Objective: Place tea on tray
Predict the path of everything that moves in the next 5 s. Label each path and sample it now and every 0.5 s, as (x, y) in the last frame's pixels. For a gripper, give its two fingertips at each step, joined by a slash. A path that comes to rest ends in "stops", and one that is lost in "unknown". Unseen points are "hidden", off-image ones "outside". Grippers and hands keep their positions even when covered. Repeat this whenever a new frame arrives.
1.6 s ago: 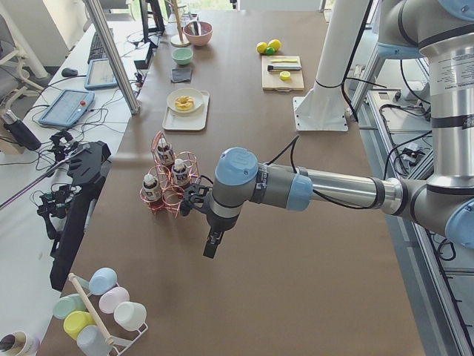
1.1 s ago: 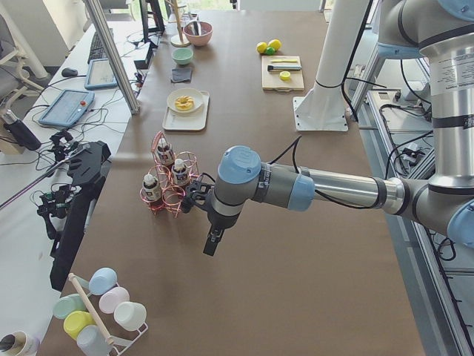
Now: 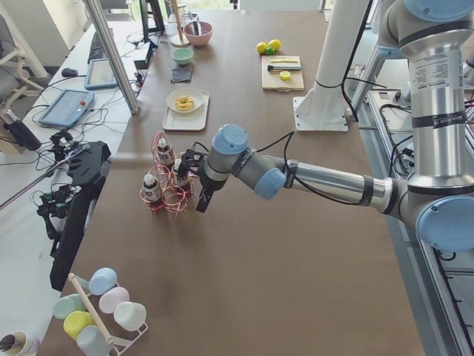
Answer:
tea bottle with white cap: (182, 178) (182, 178) (182, 178) (182, 178) (182, 178) (181, 174) (177, 166) (174, 158) (189, 140) (210, 119) (230, 99)
robot's left gripper: (196, 199)/(204, 178) (189, 176)/(196, 158) (186, 173)/(194, 157) (182, 169)/(191, 155) (175, 168)/(183, 155) (172, 170)/(180, 158) (177, 168)/(180, 162) (166, 149)/(170, 143) (172, 126)/(176, 120) (204, 106)/(206, 100) (225, 85)/(226, 81)

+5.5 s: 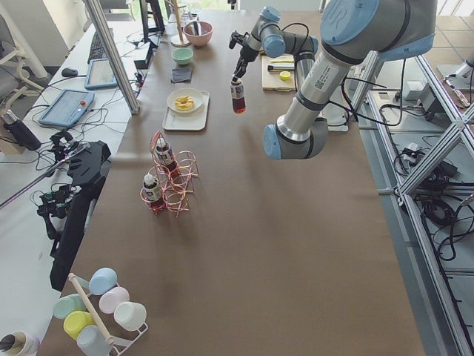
tea bottle with white cap: (238, 96) (244, 97) (247, 99) (248, 99) (248, 99) (248, 99) (248, 99) (248, 99) (247, 98) (247, 97) (213, 96)
robot's left gripper: (236, 83)/(236, 79) (241, 85)/(241, 81) (242, 86)/(243, 83) (242, 87)/(244, 81) (225, 87)/(227, 79) (204, 104)/(210, 95) (195, 121)/(202, 112) (194, 127)/(201, 117) (195, 129)/(202, 118) (196, 129)/(203, 119) (199, 134)/(207, 123)
robot's right gripper: (230, 11)/(227, 6) (230, 11)/(227, 5) (230, 11)/(227, 5) (229, 10)/(226, 5) (216, 16)/(215, 11) (217, 44)/(218, 40) (238, 70)/(240, 63) (244, 85)/(245, 77) (245, 86)/(246, 81) (239, 81)/(239, 77) (199, 77)/(200, 73)

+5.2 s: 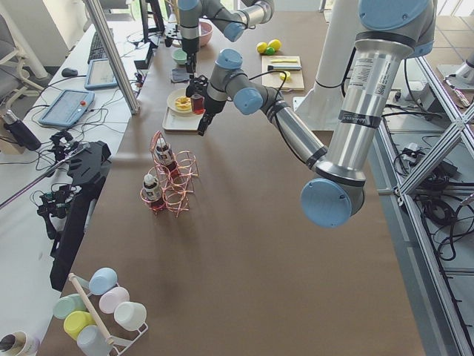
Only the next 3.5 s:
tea bottle with white cap: (196, 95) (190, 100) (184, 104) (181, 108) stops
robot's left gripper: (201, 136)/(208, 124) (201, 135)/(209, 123) (202, 137)/(210, 124) (190, 150)/(201, 136) (186, 175)/(198, 157) (203, 205)/(213, 183) (224, 226)/(230, 202) (237, 236)/(241, 210)
robot's right gripper: (185, 82)/(186, 78) (174, 90)/(176, 87) (172, 91)/(175, 83) (177, 68)/(178, 59) (196, 39)/(195, 31) (215, 16)/(211, 8) outside outside

